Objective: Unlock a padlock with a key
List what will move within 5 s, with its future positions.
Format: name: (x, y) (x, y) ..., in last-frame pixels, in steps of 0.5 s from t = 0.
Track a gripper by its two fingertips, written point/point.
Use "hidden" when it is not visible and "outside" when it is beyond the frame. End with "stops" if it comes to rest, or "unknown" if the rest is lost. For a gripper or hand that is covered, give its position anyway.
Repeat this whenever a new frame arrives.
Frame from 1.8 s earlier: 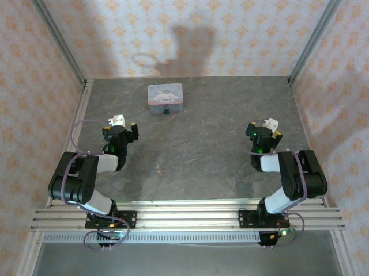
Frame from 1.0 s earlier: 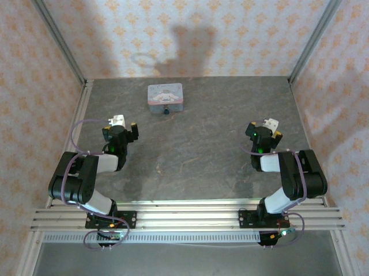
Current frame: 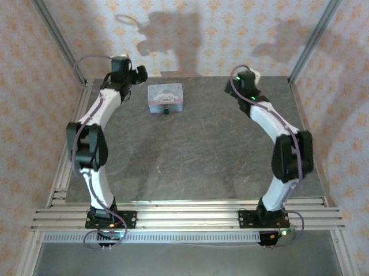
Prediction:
light blue tin box: (165, 98) (166, 98) (181, 109) (197, 119) (203, 123) stops
small teal padlock: (167, 111) (167, 111) (181, 122) (195, 133) (203, 137) stops
robot's left gripper: (125, 75)/(142, 70) (148, 93)/(158, 89) (172, 107)/(182, 104) (182, 118)/(194, 116) (143, 135)/(155, 133) (147, 170)/(153, 168) (154, 168)/(160, 165) stops
robot's right gripper: (229, 86)/(247, 90) (181, 91)/(195, 94) (198, 110)/(212, 114) (214, 116)/(229, 120) (205, 125)/(221, 127) (194, 132)/(210, 132) stops

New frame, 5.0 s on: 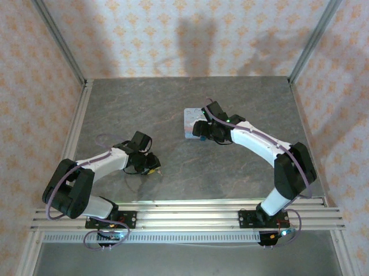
robot's left gripper: (155, 169)/(159, 166) (154, 165)/(159, 163) (155, 166)/(159, 164) (156, 167)/(160, 165) (156, 168)/(160, 166) (157, 167)/(158, 167) (159, 166)/(159, 166) (160, 163)/(160, 163) (156, 167)/(162, 166) (158, 166)/(164, 166) (160, 167)/(161, 167)

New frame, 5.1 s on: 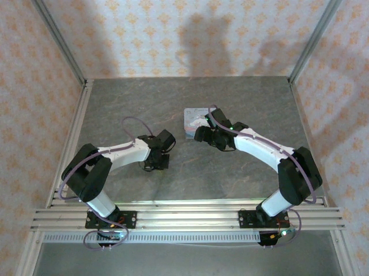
robot's left gripper: (160, 166)/(161, 166) (160, 166)/(160, 166) (162, 164)/(162, 164) (162, 164)/(162, 164) (167, 158)/(167, 158) (178, 135)/(178, 135) (184, 138)/(184, 138) (183, 144)/(183, 144) (182, 145)/(182, 145) (182, 144)/(182, 144) (171, 132)/(176, 138)
robot's right gripper: (196, 139)/(212, 141) (197, 139)/(212, 141) (199, 140)/(214, 143) (199, 140)/(214, 144) (200, 136)/(213, 141) (199, 130)/(209, 126) (194, 149)/(200, 132) (184, 154)/(185, 137) (181, 155)/(180, 141) (182, 150)/(182, 150) (184, 147)/(184, 147)

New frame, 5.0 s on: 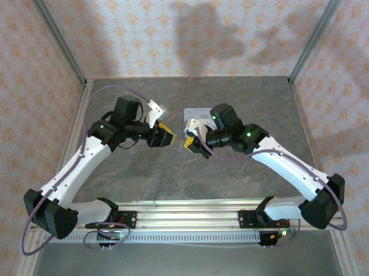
small metal key: (182, 144) (183, 147) (183, 149) (184, 147) (186, 139) (188, 124) (189, 112) (191, 111) (192, 110) (194, 118) (193, 122)
robot's left gripper: (171, 132)/(175, 138) (175, 138)/(178, 143) (180, 142)/(182, 147) (183, 148)/(183, 148) (183, 143)/(183, 143) (184, 122)/(184, 122) (188, 114)/(188, 114) (189, 113)/(189, 113) (182, 118)/(187, 118) (172, 124)/(180, 127) (185, 114)/(189, 119)
robot's right gripper: (184, 147)/(184, 147) (186, 151)/(186, 151) (185, 152)/(185, 152) (185, 151)/(185, 150) (190, 142)/(194, 134) (191, 118)/(199, 118) (187, 109)/(191, 110) (187, 108)/(187, 108) (189, 109)/(189, 108) (199, 120)/(199, 119) (192, 117)/(192, 117)

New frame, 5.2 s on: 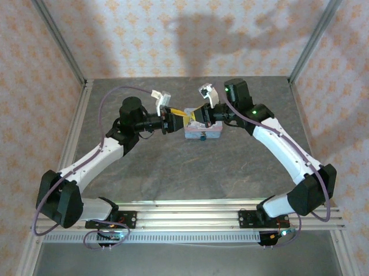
small metal key: (190, 119) (190, 118) (190, 118) (190, 118) (189, 123) (188, 135) (190, 136) (186, 135) (177, 144) (174, 148) (174, 149)
robot's left gripper: (187, 115)/(190, 119) (188, 116)/(190, 119) (189, 118)/(190, 120) (189, 119)/(189, 119) (187, 122)/(187, 122) (184, 136)/(184, 136) (188, 135)/(188, 135) (185, 134)/(185, 134) (174, 145)/(174, 145) (173, 148)/(173, 148) (173, 149)/(173, 149)
robot's right gripper: (190, 115)/(190, 115) (189, 114)/(189, 114) (188, 113)/(188, 113) (187, 113)/(187, 113) (193, 106)/(201, 102) (212, 121)/(222, 123) (209, 123)/(218, 125) (203, 126)/(212, 127) (194, 138)/(203, 138) (193, 134)/(201, 134) (190, 131)/(199, 131)

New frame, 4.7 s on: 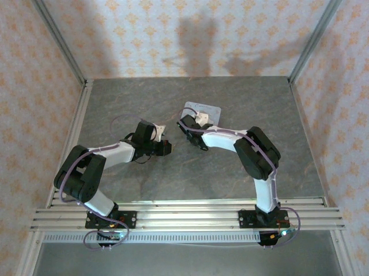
small metal key: (174, 148) (174, 149) (174, 150) (174, 150) (174, 149) (173, 150) (172, 151) (171, 152) (171, 152) (172, 143) (178, 121)
robot's left gripper: (173, 148)/(173, 148) (173, 149)/(173, 149) (172, 150)/(172, 150) (172, 151)/(172, 151) (172, 148)/(172, 148) (171, 148)/(171, 148) (170, 150)/(170, 150) (170, 151)/(170, 151) (169, 152)/(169, 152) (171, 149)/(171, 149) (175, 119)/(175, 119)
robot's right gripper: (192, 134)/(201, 134) (189, 131)/(198, 131) (193, 130)/(195, 130) (192, 131)/(192, 131) (189, 131)/(197, 131) (188, 130)/(198, 130) (187, 130)/(196, 130) (190, 128)/(190, 128) (194, 133)/(194, 133) (195, 129)/(196, 129) (217, 119)/(231, 123)

